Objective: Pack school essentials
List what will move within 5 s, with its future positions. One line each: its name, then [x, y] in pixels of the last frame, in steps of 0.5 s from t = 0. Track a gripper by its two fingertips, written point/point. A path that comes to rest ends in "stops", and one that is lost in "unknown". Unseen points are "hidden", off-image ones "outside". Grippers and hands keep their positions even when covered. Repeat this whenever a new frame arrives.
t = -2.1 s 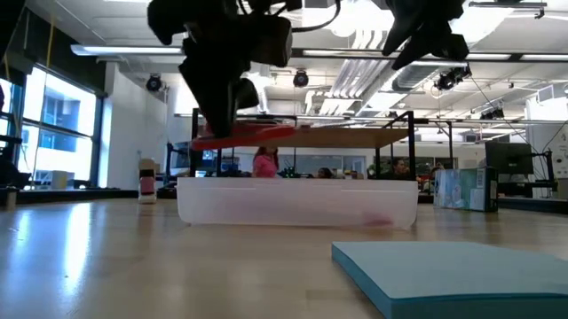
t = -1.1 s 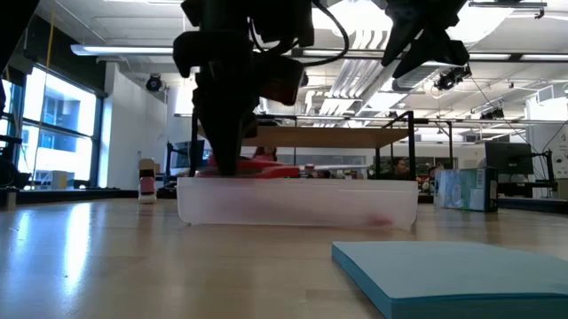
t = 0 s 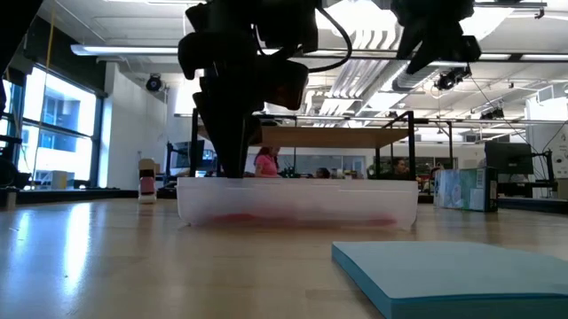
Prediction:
robot's left gripper: [237, 174]/[233, 165] [251, 158]/[249, 149] [249, 125]/[248, 113] [232, 102]/[230, 86] [220, 73]/[218, 52] [196, 59]/[191, 32] [183, 51]/[178, 22] [183, 51]/[178, 22] [187, 54]/[183, 26] [197, 60]/[194, 35] [197, 60]/[194, 35]
robot's right gripper: [401, 60]/[410, 73] [475, 46]/[481, 61] outside outside outside outside outside outside outside outside outside

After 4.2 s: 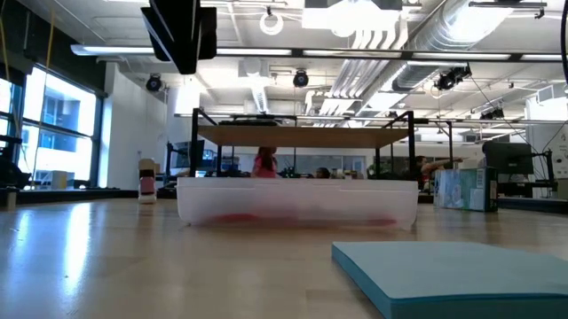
green pencil with orange eraser cap: hidden hidden hidden hidden hidden [546, 146] [479, 134] [369, 111] [322, 122] [322, 157] [323, 181]
robot's left gripper: [189, 55]/[185, 28] [197, 60]/[194, 35] [197, 60]/[194, 35] [184, 63]/[177, 39] [124, 37]/[107, 8] [110, 27]/[96, 0] [64, 102]/[52, 83] [76, 133]/[67, 120] [140, 132]/[139, 120] stops
robot's right gripper: outside outside outside outside outside outside outside [425, 123]/[425, 124] [354, 124]/[355, 125] [387, 170]/[387, 171] [388, 183]/[390, 185]

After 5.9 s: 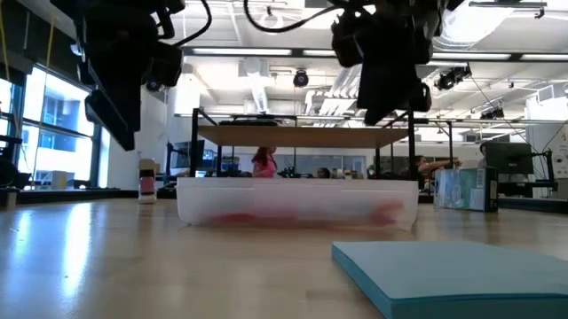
robot's left gripper: [130, 139]/[136, 121] [81, 139]/[105, 118] outside outside outside outside outside outside outside outside [4, 165]/[21, 161]
robot's right gripper: [363, 110]/[370, 124] [385, 113]/[390, 123] [409, 122]/[411, 130] [407, 123]/[408, 130] stops

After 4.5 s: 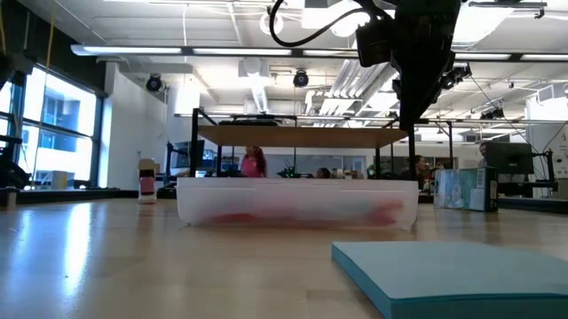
small red eraser: hidden hidden [228, 133] [234, 141] [243, 155] [252, 169] [267, 205] [271, 214] stops
robot's left gripper: outside [4, 165]/[21, 161] [194, 133]/[204, 130] [253, 123]/[258, 121] [267, 134]/[267, 131] [260, 161]/[259, 159] [258, 168]/[257, 166] [249, 154]/[246, 149] [202, 136]/[195, 126] [130, 129]/[123, 110] [98, 88]/[84, 52]
robot's right gripper: [405, 122]/[405, 130] [404, 122]/[405, 130] [389, 95]/[391, 102] [352, 52]/[360, 59] [353, 54]/[362, 60] [358, 61]/[367, 65] [359, 56]/[368, 62] [376, 42]/[386, 49] [407, 1]/[416, 15] outside outside

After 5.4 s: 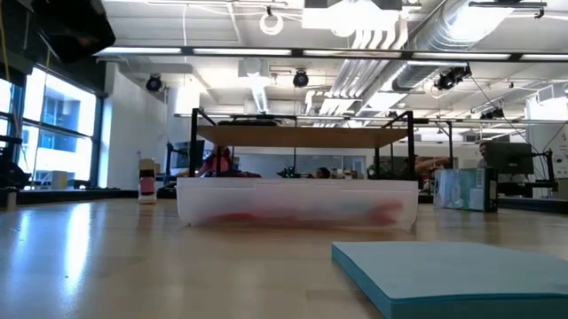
blue sticky note pad: [461, 276] [461, 276] [461, 276] [461, 276] [461, 276] [461, 276] [461, 276] [461, 275] [460, 275] [457, 239] [454, 195]
robot's left gripper: [108, 17]/outside outside outside stops
robot's right gripper: outside outside/[383, 36] [449, 45]/[397, 102] [493, 95]/[421, 140] [503, 76]/[418, 133] [560, 92]/[410, 157] [547, 234]/[411, 212] [525, 311]/[406, 246] outside/[416, 272] outside/[419, 273] [459, 222]/[408, 210]

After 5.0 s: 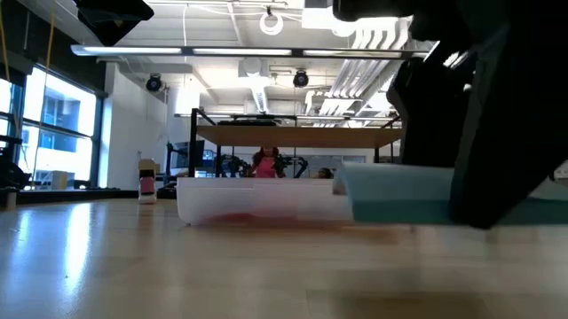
blue sticky note pad: [454, 195] [388, 124] [356, 140] [355, 146] [349, 196] [348, 206] stops
robot's left gripper: outside outside outside outside outside outside outside outside [161, 9]/outside [190, 35]/[193, 3] [202, 44]/[209, 16]
robot's right gripper: [459, 222]/[408, 210] [383, 139]/[374, 139] [353, 150]/[349, 148] [359, 153]/[351, 158] [346, 161]/[338, 166] [330, 94]/[337, 108] [340, 50]/[360, 63] [374, 43]/[400, 47] [411, 53]/[439, 50] [435, 94]/[464, 94] [453, 135]/[485, 137]

